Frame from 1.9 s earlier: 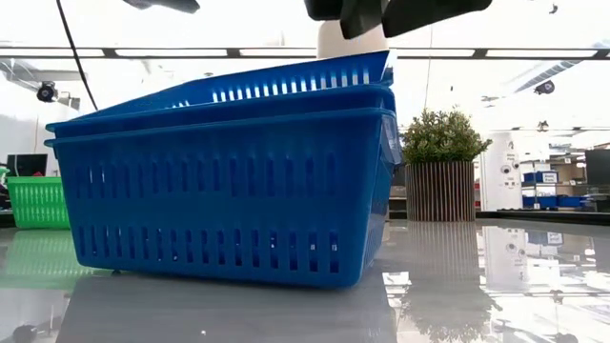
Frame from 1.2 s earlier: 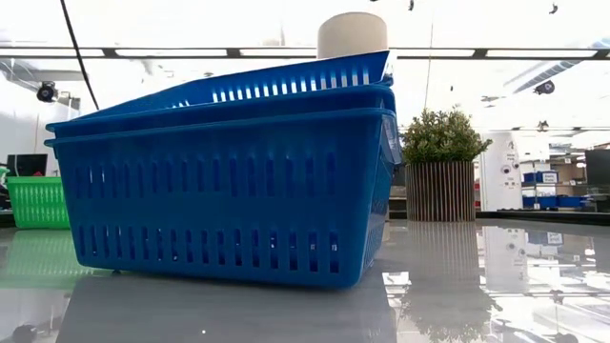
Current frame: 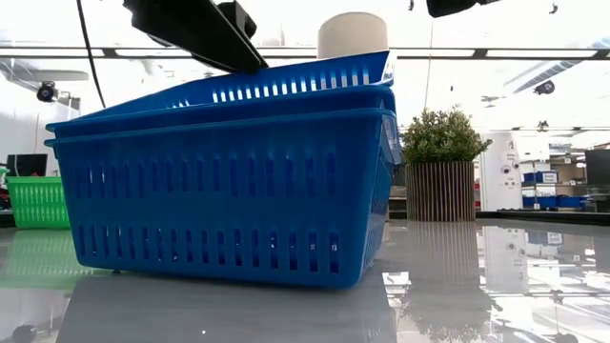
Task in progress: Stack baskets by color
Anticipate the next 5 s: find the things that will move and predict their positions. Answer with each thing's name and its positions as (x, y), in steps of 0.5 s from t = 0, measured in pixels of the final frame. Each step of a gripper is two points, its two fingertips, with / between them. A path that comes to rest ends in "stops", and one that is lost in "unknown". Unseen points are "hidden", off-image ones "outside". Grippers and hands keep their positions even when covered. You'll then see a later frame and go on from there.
blue plastic basket: (229, 152) (229, 152) (231, 148) (240, 128) (248, 106) (245, 135) (243, 158) (237, 104) (242, 67) (244, 122) (242, 158)
blue plastic basket: (225, 177) (225, 177) (227, 178) (235, 179) (241, 180) stops
blue plastic basket: (225, 198) (225, 198) (227, 198) (235, 199) (241, 200) stops
robot's left gripper: (263, 75)/(250, 67) (261, 77)/(251, 71) (260, 68)/(258, 66) (251, 1)/(250, 0) (248, 14)/(248, 13) (268, 47)/(254, 26) (265, 104)/(245, 91) (258, 96)/(257, 96) (257, 88)/(257, 88) (267, 92)/(262, 82) (289, 30)/(279, 12)

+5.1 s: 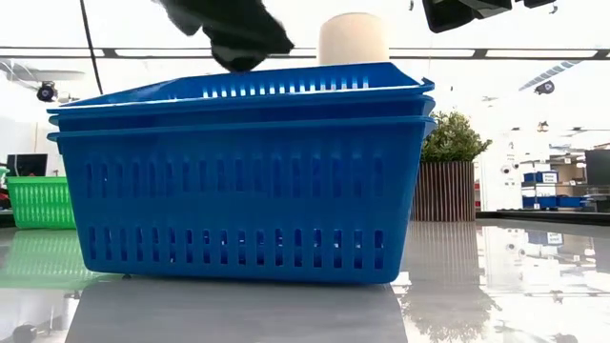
blue plastic basket: (242, 158) (227, 156) stops
blue plastic basket: (241, 180) (227, 177) stops
blue plastic basket: (241, 200) (227, 199) stops
green plastic basket: (3, 175) (3, 175) (3, 175) (3, 175) (3, 175) (3, 175) hidden (17, 46) (54, 64) hidden hidden
robot's left gripper: (283, 46)/(276, 36) (269, 88)/(268, 87) (218, 101)/(217, 100) (69, 130)/(68, 129) outside outside outside outside (71, 65)/(71, 65) (106, 101)/(106, 101) (121, 132)/(121, 132)

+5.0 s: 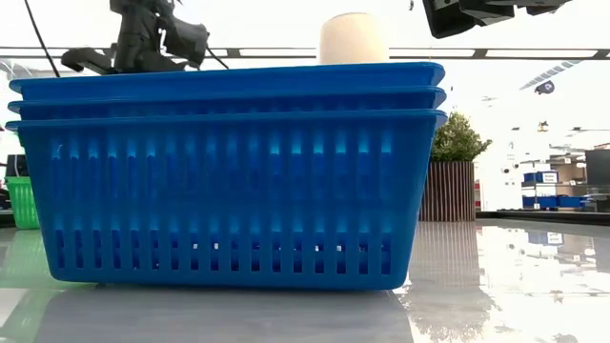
blue plastic basket: (227, 156) (227, 156) (227, 156) (227, 156) (227, 156) (227, 156) (227, 156) (227, 156) (227, 156) (227, 156) (250, 152)
blue plastic basket: (227, 177) (227, 177) (227, 177) (227, 177) (227, 177) (227, 177) (227, 177) (227, 177) (227, 177) (227, 177) (250, 165)
blue plastic basket: (227, 199) (227, 199) (227, 199) (227, 199) (227, 199) (227, 199) (227, 199) (227, 199) (227, 199) (227, 199) (249, 178)
green plastic basket: hidden hidden hidden (97, 189) (87, 191) (85, 195) stops
robot's left gripper: (121, 132)/(121, 132) (128, 144)/(127, 144) (140, 147)/(132, 145) (138, 149)/(129, 146) (124, 160)/(115, 157) (133, 147)/(124, 146) (172, 124)/(168, 124) (215, 90)/(213, 89) (230, 63)/(227, 61) (245, 95)/(240, 91) (248, 172)/(246, 172)
robot's right gripper: outside outside outside outside outside outside outside (449, 27)/(445, 28) (437, 23)/(437, 23) stops

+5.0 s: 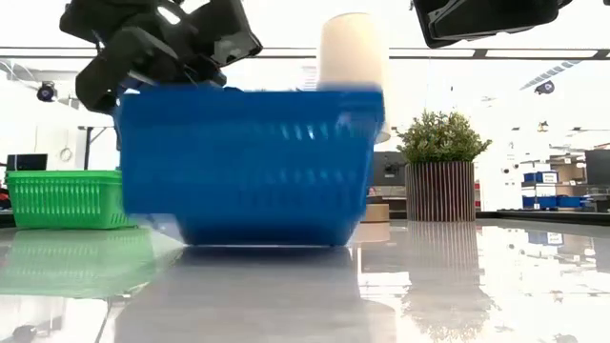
blue plastic basket: (250, 152) (250, 174) (251, 183) stops
blue plastic basket: (250, 165) (250, 186) (251, 194) stops
blue plastic basket: (249, 178) (250, 198) (251, 206) stops
robot's left gripper: (248, 172)/(246, 172) (242, 111)/(240, 111) (190, 54)/(188, 53) (161, 80)/(159, 80) (150, 55)/(149, 55) (155, 68)/(154, 67) (156, 71)/(155, 71) (158, 77)/(157, 76) stops
robot's right gripper: (440, 25)/(439, 25) (450, 32)/(449, 32) (438, 65)/(437, 65) (464, 71)/(464, 71) (488, 71)/(488, 71) (499, 82)/(499, 82) (499, 86)/(499, 86) stops

